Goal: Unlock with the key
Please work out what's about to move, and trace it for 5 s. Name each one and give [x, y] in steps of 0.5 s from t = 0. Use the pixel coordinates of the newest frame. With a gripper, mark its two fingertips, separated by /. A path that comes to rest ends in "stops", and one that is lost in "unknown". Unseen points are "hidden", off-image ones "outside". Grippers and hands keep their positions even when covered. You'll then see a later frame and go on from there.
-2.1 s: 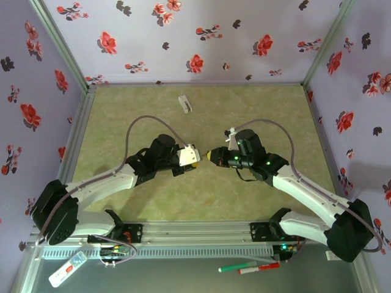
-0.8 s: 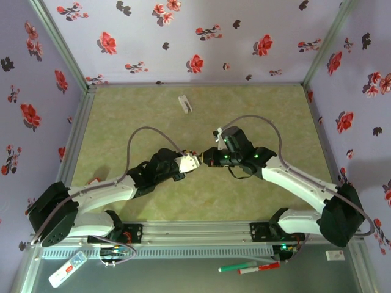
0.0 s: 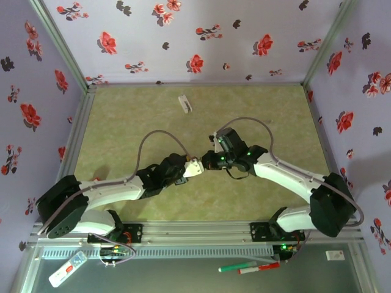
red padlock with long shackle: [189, 159] [194, 167] [188, 159] [192, 170] [192, 169] [194, 172] [195, 175] [197, 175] [199, 162] [200, 157] [202, 153]
small metal keys on ring: [199, 159] [203, 164] hidden hidden hidden hidden hidden hidden hidden hidden [210, 152]
robot's left gripper: [191, 159]/[193, 166] [194, 163]/[197, 169] [188, 160]/[191, 167] [190, 167]/[193, 173] [193, 167]/[195, 174] [196, 169]/[199, 175] [195, 172]/[198, 178] [198, 172]/[200, 179] [198, 159]/[198, 165] [205, 150]/[208, 157] [204, 152]/[207, 159]
robot's right gripper: [201, 164]/[202, 164] [205, 164]/[206, 164] [198, 164]/[199, 164] [200, 168]/[201, 168] [203, 170]/[203, 170] [203, 168]/[204, 168] [201, 175]/[202, 175] [204, 175]/[205, 175] [202, 168]/[202, 168] [206, 153]/[211, 161] [221, 151]/[230, 160]

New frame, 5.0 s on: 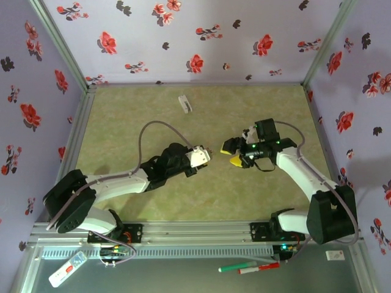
red padlock with long shackle: [202, 153] [206, 153] [207, 156] [207, 158] [207, 159] [206, 157] [203, 124] [203, 123] [202, 123] [199, 121] [200, 132]
small metal keys on ring: [210, 152] [213, 149] [215, 152] [215, 155] [215, 156] hidden [201, 142] [203, 143] [201, 143] [201, 140] [205, 142]
robot's left gripper: [204, 152]/[207, 159] [206, 153]/[208, 160] [207, 154]/[209, 161] [206, 157]/[208, 164] [207, 159]/[208, 166] [207, 153]/[209, 160] [201, 127]/[207, 130] [204, 129]/[209, 131] [198, 128]/[204, 130] [195, 122]/[201, 123] [192, 129]/[198, 132]
robot's right gripper: [222, 151]/[230, 160] [225, 147]/[234, 148] [220, 155]/[229, 145] [213, 160]/[217, 150] [213, 160]/[215, 154] [212, 155]/[215, 149] [211, 145]/[219, 142] [204, 144]/[209, 142] [198, 147]/[198, 146] [198, 152]/[209, 148] [228, 141]/[247, 142]

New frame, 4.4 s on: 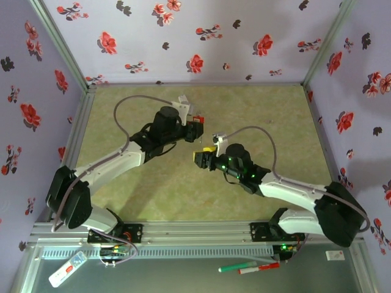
red padlock with long shackle: [199, 119] [200, 131] [201, 143] [203, 154] [207, 163] [208, 166] [207, 168] [205, 170] [206, 168] [209, 159] [211, 151]
small metal keys on ring: [201, 140] [204, 142] [208, 143] [210, 145] hidden [219, 167] hidden hidden hidden hidden [213, 160]
robot's left gripper: [196, 124]/[203, 125] [192, 126]/[198, 128] [194, 139]/[199, 143] [199, 154]/[202, 160] [206, 160]/[208, 166] [203, 148]/[207, 170] [151, 131]/[172, 142] [143, 140]/[165, 148] stops
robot's right gripper: [195, 152]/[205, 149] [226, 141]/[244, 142] [234, 143]/[253, 146] [236, 145]/[256, 148] [241, 148]/[261, 150] [252, 144]/[274, 148] [213, 170]/[225, 156] [209, 174]/[214, 157] [210, 168]/[213, 163] [211, 157]/[216, 155] [207, 147]/[221, 148]

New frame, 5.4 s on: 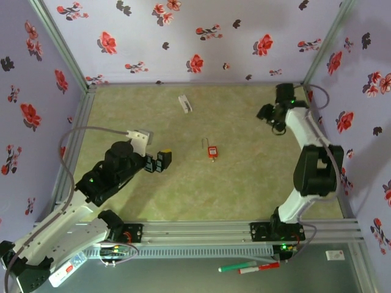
small metal keys on ring: [269, 121] [269, 121] [270, 121] [270, 122] [265, 126] [247, 130] [220, 128] [209, 131] [207, 132] [206, 133] [207, 137]
robot's left gripper: [148, 142]/[170, 150] [155, 144]/[175, 153] [155, 145]/[175, 153] [155, 145]/[175, 154] [158, 145]/[178, 153] [193, 133]/[204, 126] [209, 131]/[213, 119] [212, 134]/[213, 120] [213, 134]/[212, 119] [213, 132]/[211, 119] [212, 131]/[210, 122]
robot's right gripper: [260, 118]/[272, 125] [266, 115]/[275, 118] [270, 118]/[277, 121] [270, 120]/[274, 122] [270, 127]/[270, 127] [241, 121]/[241, 121] [221, 122]/[222, 122] [210, 125]/[210, 126] [208, 126]/[208, 126] [207, 127]/[207, 128] [209, 133]/[210, 133]

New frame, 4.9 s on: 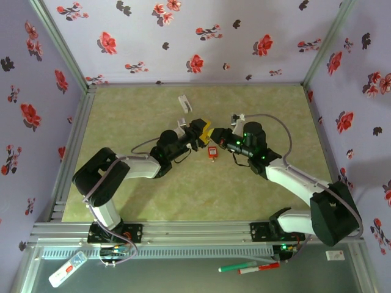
small metal keys on ring: [206, 138] [207, 136] [206, 134] [206, 136] [207, 139] [207, 140] [207, 139] [203, 140] [198, 141] stops
robot's left gripper: [212, 131]/[210, 122] [212, 136]/[210, 124] [214, 137]/[211, 123] [214, 136]/[211, 124] [214, 135]/[211, 124] [214, 133]/[212, 125] [213, 131]/[213, 130] [208, 134]/[208, 134] [202, 132]/[202, 132] [196, 126]/[196, 125] [197, 127]/[197, 127]
robot's right gripper: [209, 133]/[209, 133] [211, 131]/[211, 132] [208, 127]/[208, 127] [209, 129]/[209, 129] [209, 133]/[210, 133] [210, 134]/[210, 134] [212, 132]/[212, 133] [217, 133]/[217, 133] [216, 133]/[220, 137] [203, 136]/[204, 138] [196, 139]/[197, 141]

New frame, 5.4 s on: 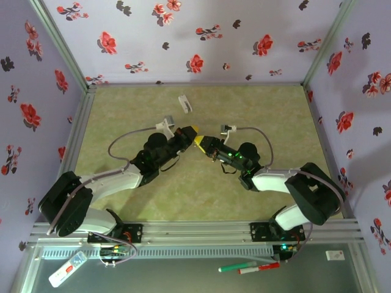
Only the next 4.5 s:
small metal keys on ring: [195, 143] [193, 147] [196, 157] [196, 157] [195, 154] stops
robot's left gripper: [198, 128]/[198, 128] [191, 136]/[195, 130] [194, 143]/[196, 140] [197, 142]/[197, 142] [196, 140]/[196, 140] [194, 136]/[194, 136] [194, 136]/[194, 136] [194, 135]/[194, 135] [193, 135]/[194, 134] [157, 137]/[167, 126]
robot's right gripper: [196, 139]/[196, 139] [193, 143]/[193, 143] [195, 155]/[195, 155] [195, 155]/[196, 155] [201, 147]/[207, 150] [198, 141]/[201, 145] [194, 147]/[196, 150] [193, 148]/[193, 149] [193, 147]/[193, 147] [200, 152]/[200, 152]

